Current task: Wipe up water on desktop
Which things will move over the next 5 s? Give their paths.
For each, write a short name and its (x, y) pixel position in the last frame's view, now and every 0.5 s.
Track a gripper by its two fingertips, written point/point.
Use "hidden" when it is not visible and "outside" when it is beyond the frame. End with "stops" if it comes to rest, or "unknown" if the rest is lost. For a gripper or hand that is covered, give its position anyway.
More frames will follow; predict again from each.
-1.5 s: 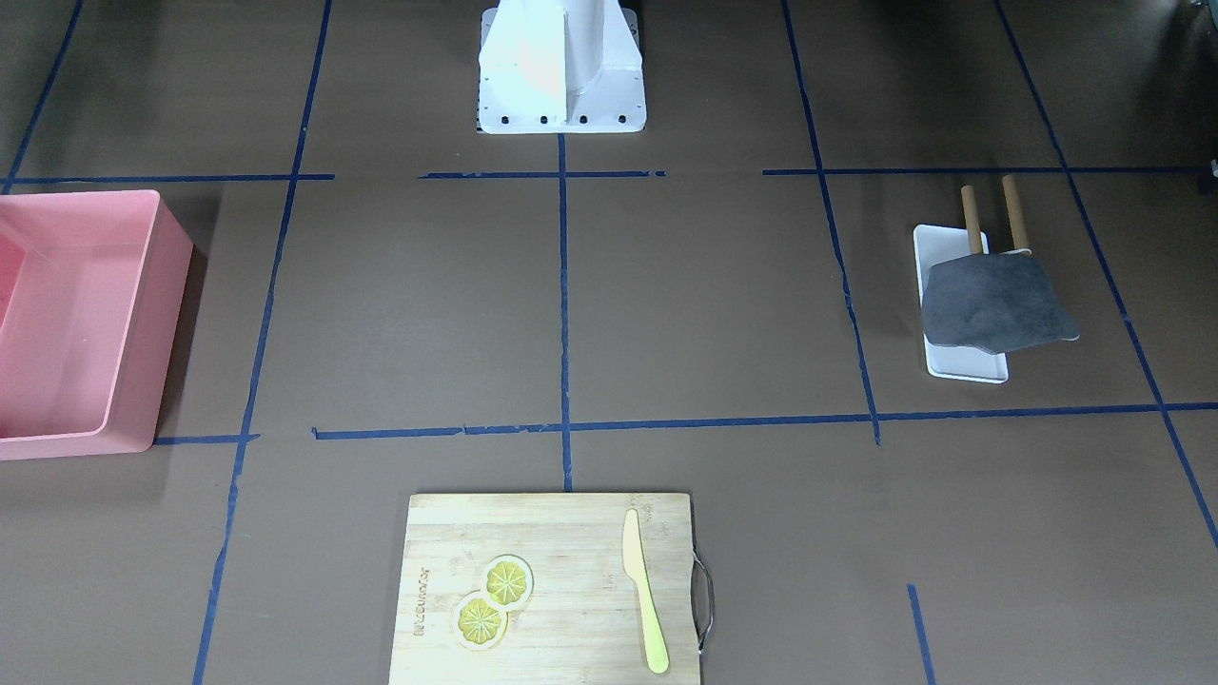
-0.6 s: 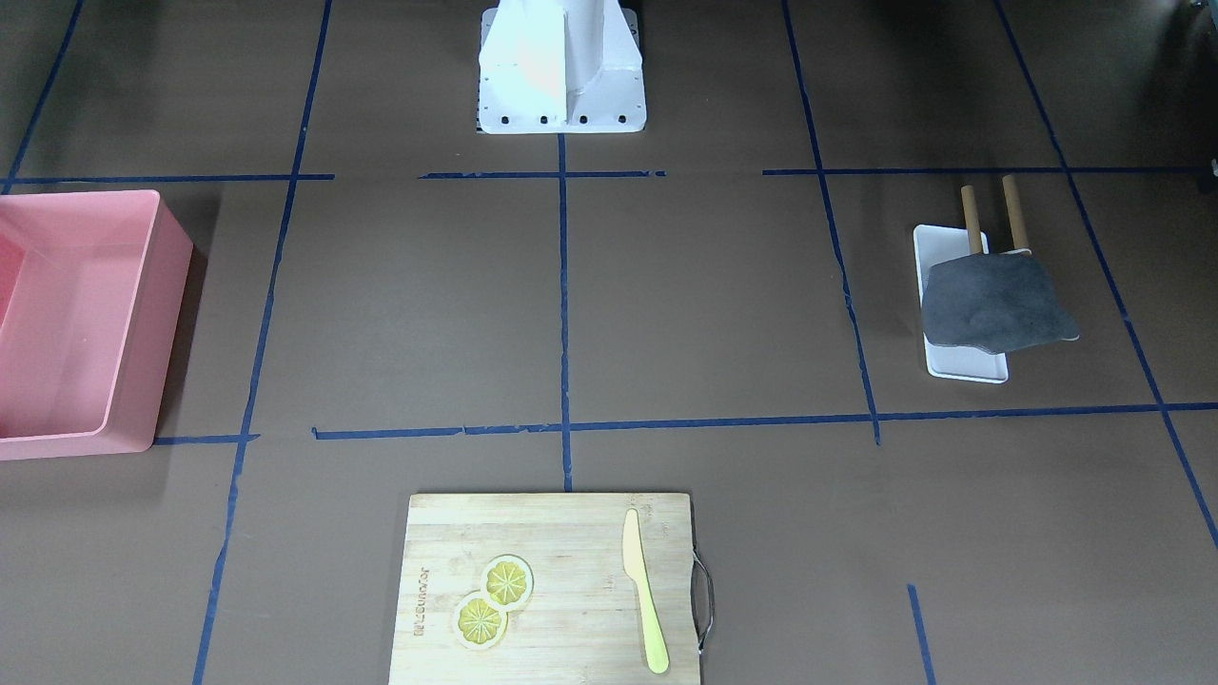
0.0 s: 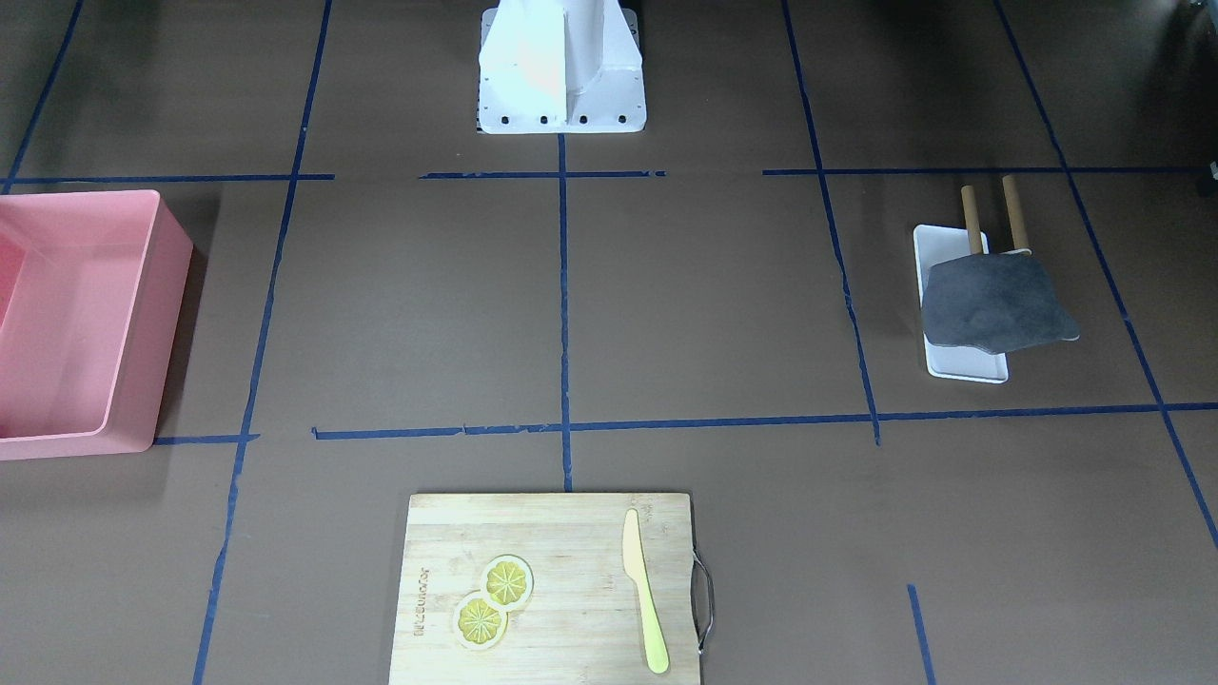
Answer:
grey cloth: (995, 303) (995, 303) (995, 303) (996, 304) (998, 307) (1000, 309) (914, 300) (778, 285) (676, 280) (622, 291) (569, 301)
robot's left gripper: outside/(1197, 190) (1205, 239)/(1133, 228) (1122, 294)/(1052, 283) (1078, 315)/(1017, 304) (1050, 317)/(1017, 310) (1029, 315)/(1027, 315) (992, 307)/(990, 307) (805, 285)/(803, 285) (676, 263)/(674, 263) (623, 271)/(621, 271) (589, 292)/(587, 292)
robot's right gripper: outside outside outside outside outside outside outside outside outside (144, 300)/(75, 331) (298, 273)/(231, 307)

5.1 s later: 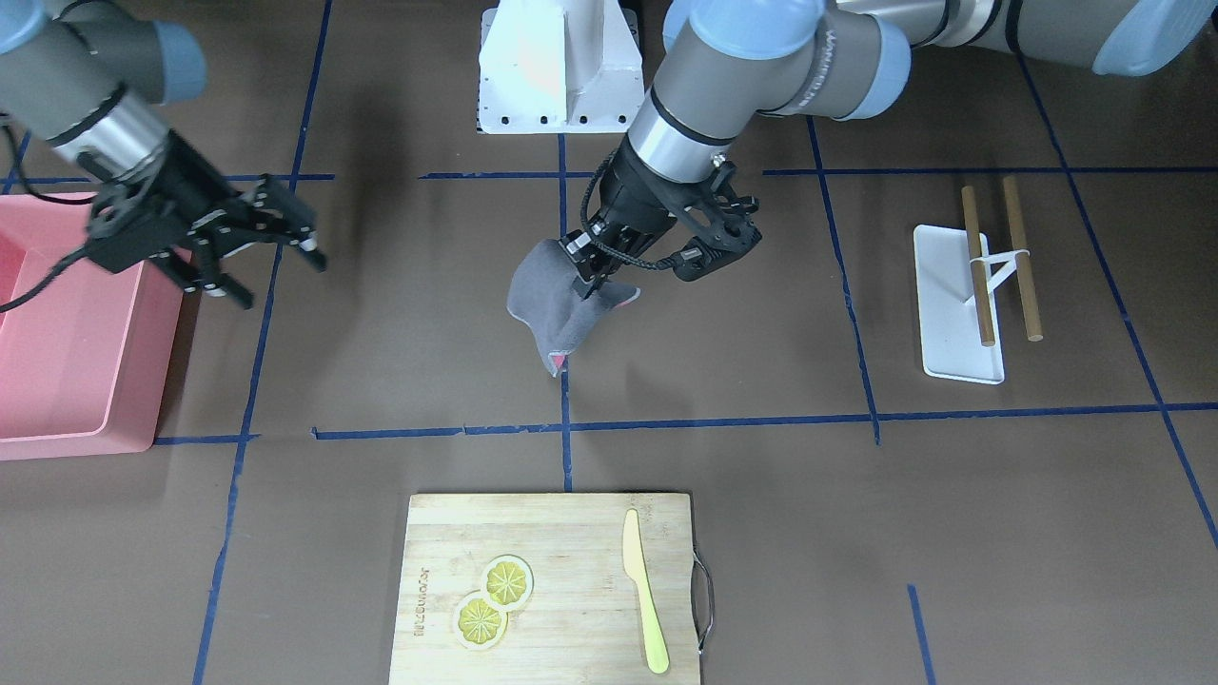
grey cloth: (561, 303) (544, 296) (526, 290) (508, 284) (509, 281) (509, 281) (491, 282) (443, 277) (396, 273) (384, 284) (358, 296)
robot's left gripper: (583, 292)/(581, 293) (549, 284)/(547, 285) (535, 276)/(533, 277) (528, 273)/(526, 274) (514, 261)/(512, 261) (512, 257)/(510, 258) (531, 245)/(508, 253) (659, 236)/(600, 249) (809, 254)/(747, 261) (945, 244)/(867, 250) (1047, 235)/(958, 239)
robot's right gripper: (321, 267)/(254, 302) (448, 240)/(383, 279) (509, 218)/(446, 260) (524, 212)/(461, 254) (525, 218)/(471, 254) (504, 247)/(499, 250) (486, 242)/(482, 244) (428, 220)/(424, 221) (396, 233)/(392, 233) (468, 257)/(464, 257) (475, 273)/(471, 273)

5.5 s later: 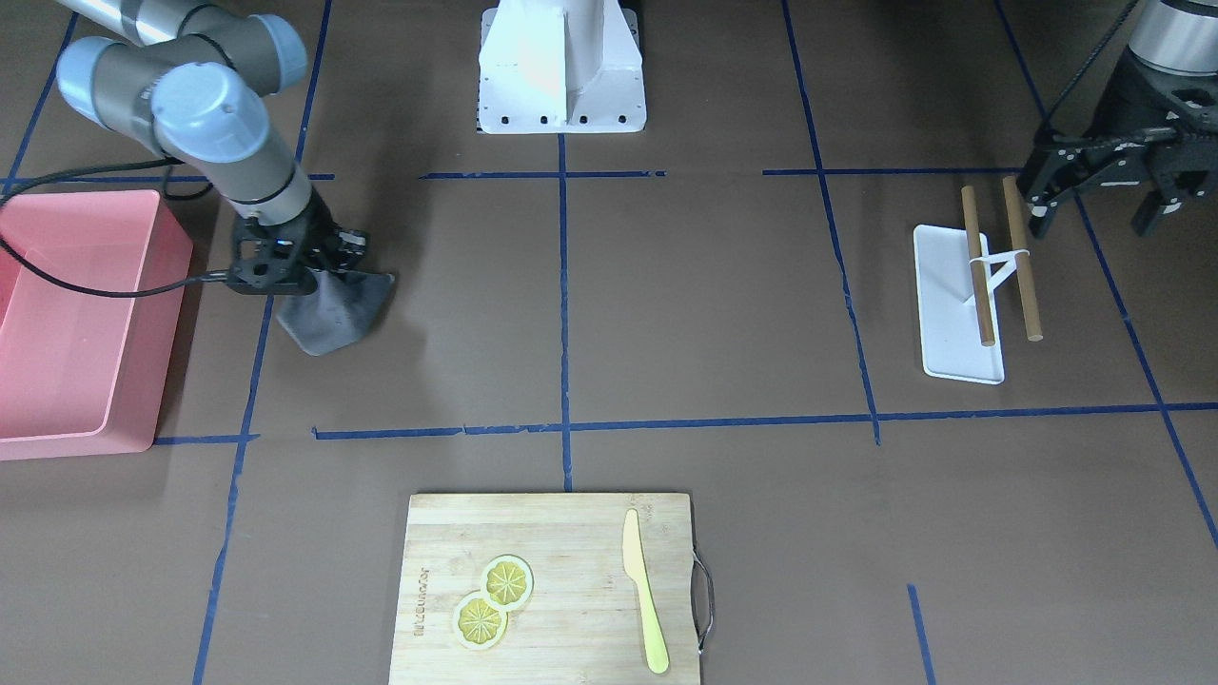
grey cloth: (333, 308) (388, 308) (443, 308) (465, 307) (341, 302) (206, 293) (72, 284) (16, 288) (33, 305) (49, 322) (59, 331)
robot's left gripper: (1130, 233)/(1034, 235) (1157, 230)/(1060, 233) (1180, 230)/(1080, 232) (1187, 224)/(1088, 228) (1192, 224)/(1093, 228) (1197, 224)/(1098, 228) (1190, 223)/(1093, 226) (1188, 222)/(1091, 226) (1184, 218)/(1090, 220) outside/(1187, 228) outside
robot's right gripper: (345, 276)/(341, 276) (372, 271)/(368, 271) (502, 271)/(498, 271) (477, 275)/(473, 275) (339, 265)/(335, 264) (110, 229)/(105, 229) outside (7, 275)/outside (19, 267)/outside outside outside

